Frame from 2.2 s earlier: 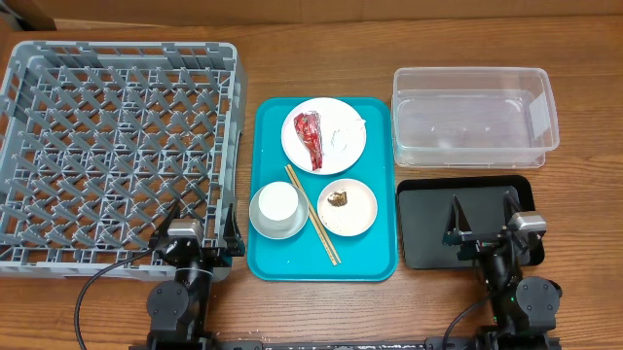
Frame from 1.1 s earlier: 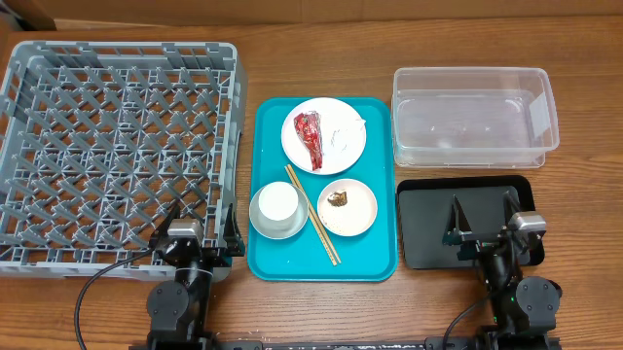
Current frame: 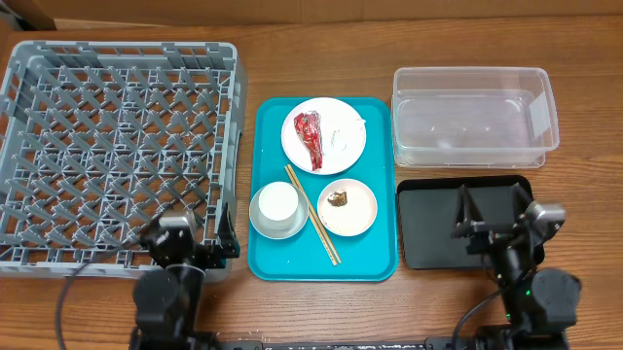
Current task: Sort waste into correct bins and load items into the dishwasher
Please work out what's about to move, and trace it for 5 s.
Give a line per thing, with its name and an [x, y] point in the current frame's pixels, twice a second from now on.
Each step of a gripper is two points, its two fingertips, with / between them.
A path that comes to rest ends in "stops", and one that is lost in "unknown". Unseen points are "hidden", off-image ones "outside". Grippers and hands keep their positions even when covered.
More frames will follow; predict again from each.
red wrapper: [309, 137] [309, 137] [309, 137] [309, 137] [309, 137] [323, 96] [402, 98] [448, 119] stops
crumpled white napkin: [343, 135] [343, 135] [343, 135] [343, 135] hidden [343, 135] [343, 135] [343, 135] [343, 135] hidden [469, 82]
robot's left gripper: [174, 207]/[226, 205] [169, 196]/[224, 192] [171, 196]/[225, 189] [129, 218]/[180, 194] stops
robot's right gripper: [463, 186]/[514, 185] [453, 137]/[505, 139] [408, 103]/[453, 95] [317, 114]/[349, 100] [303, 154]/[321, 146] [319, 145]/[319, 145] [442, 100]/[442, 100] [409, 78]/[428, 90] [327, 130]/[352, 127] [346, 138]/[347, 137] [470, 86]/[471, 86]

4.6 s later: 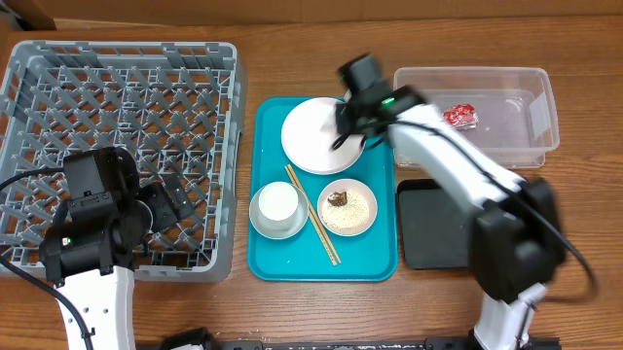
crumpled white napkin: hidden [469, 82] [461, 129] stops
pink bowl: [347, 207] [347, 207] [347, 207] [347, 207] [347, 207] hidden [354, 209] [386, 205] [418, 201] [448, 191] [472, 186]
white rice: [348, 211] [348, 211] [348, 211] [348, 211] [348, 211] hidden hidden hidden [438, 207] [451, 216] [462, 221]
brown food scrap: [338, 198] [338, 198] [338, 198] [338, 198] [338, 198] hidden hidden hidden hidden [487, 211] [492, 212]
robot's right gripper: [353, 120]/[353, 120] [471, 99]/[474, 102] [441, 95]/[467, 102] [376, 173]/[400, 168] [330, 225]/[353, 211] [325, 238]/[333, 232] [332, 227]/[332, 226] [382, 159]/[383, 159] [419, 182]/[419, 182] [455, 171]/[455, 171] [491, 166]/[491, 166]

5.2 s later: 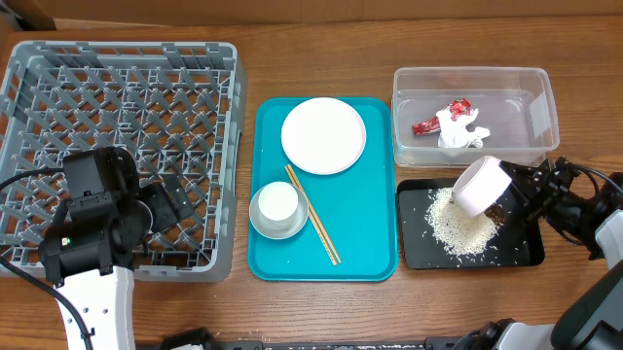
pink bowl: [481, 186] [464, 199] [443, 169] [361, 120] [331, 126] [322, 130] [314, 134] stops
white cup: [278, 203] [278, 203] [278, 203] [278, 203] [278, 203] [278, 203] [278, 203] [276, 204] [284, 194] [294, 169] [303, 135]
robot's left gripper: [132, 220]/[182, 195] [131, 219]/[182, 195] [132, 219]/[182, 194] [132, 219]/[182, 194] [132, 219]/[182, 194] [132, 219]/[182, 194] [132, 219]/[182, 194] [132, 219]/[182, 194] [132, 220]/[182, 195] [166, 188]/[212, 171] [281, 136]/[318, 152]
robot's right gripper: [497, 166]/[497, 166] [483, 172]/[482, 172] [438, 158]/[438, 158] [338, 131]/[338, 131] [316, 147]/[316, 146] [296, 145]/[316, 132] [287, 188]/[305, 179] [284, 209]/[299, 200] [299, 204]/[299, 204] [338, 118]/[339, 118] [329, 127]/[330, 127]

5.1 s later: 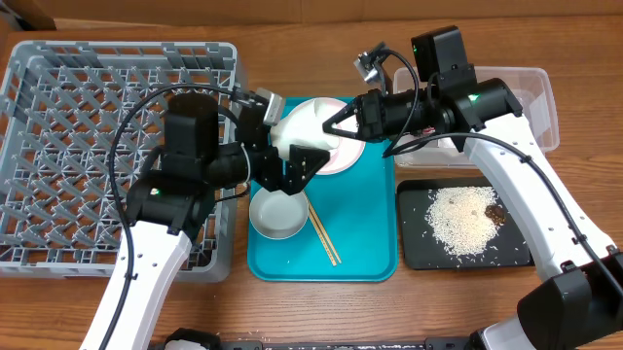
white cup: [305, 130] [307, 127] [306, 128] [313, 122] [312, 123] [311, 123] [315, 121] [315, 119] [257, 138] [156, 175] [130, 204]
robot's left gripper: [291, 136]/[326, 154] [305, 133]/[333, 154] [302, 132]/[326, 151] [289, 125]/[316, 143] [294, 122]/[319, 144] [304, 125]/[326, 147] [305, 121]/[326, 144] [307, 121]/[324, 141] [257, 122]/[280, 128] [130, 194]/[160, 179] [128, 222]/[160, 205]
robot's right gripper: [327, 128]/[327, 128] [328, 129]/[328, 129] [328, 131]/[328, 132] [336, 129]/[336, 129] [334, 129]/[334, 129] [333, 129]/[333, 130] [333, 129]/[333, 129] [333, 128]/[335, 130] [361, 131]/[381, 138] [444, 132]/[471, 142] [445, 135]/[473, 143]

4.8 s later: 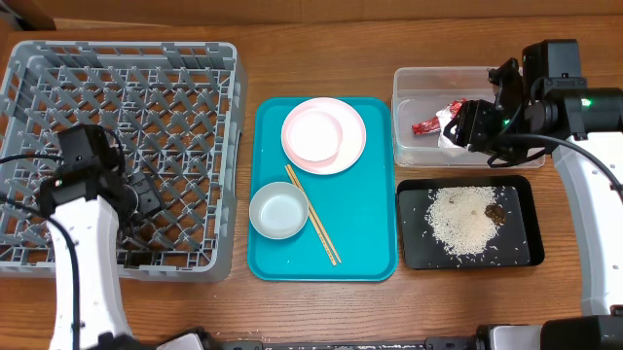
white cup: [125, 199] [140, 214] stops
grey bowl: [278, 211] [278, 211] [278, 211] [278, 208] [277, 206] hidden [164, 103] [151, 123] [140, 139] [136, 146] [136, 146]
robot's left gripper: [125, 217]/[154, 201] [124, 212]/[170, 187] [258, 167]/[306, 176] [298, 216]/[325, 224] [291, 193]/[291, 193] [207, 95]/[207, 95] [173, 103]/[173, 103] [147, 137]/[150, 132] [127, 156]/[137, 135] [228, 112]/[265, 120] [322, 140]/[353, 158]

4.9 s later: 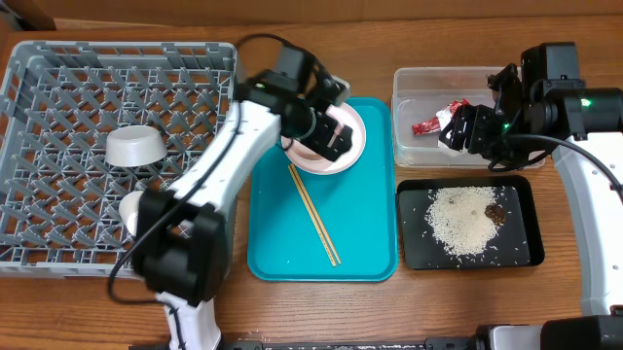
pink bowl: [314, 134] [310, 120] [252, 84] [196, 78] [179, 85] [171, 82] [173, 83] [175, 84] hidden hidden hidden
robot's left gripper: [314, 127]/[350, 147] [335, 151]/[336, 151] [279, 76]/[280, 76] [193, 69]/[193, 69] [155, 89]/[154, 87] [154, 85]/[154, 85] [175, 70]/[182, 68] [197, 77]/[224, 79] [186, 87]/[214, 89] [200, 94]/[200, 94] [207, 75]/[207, 75]

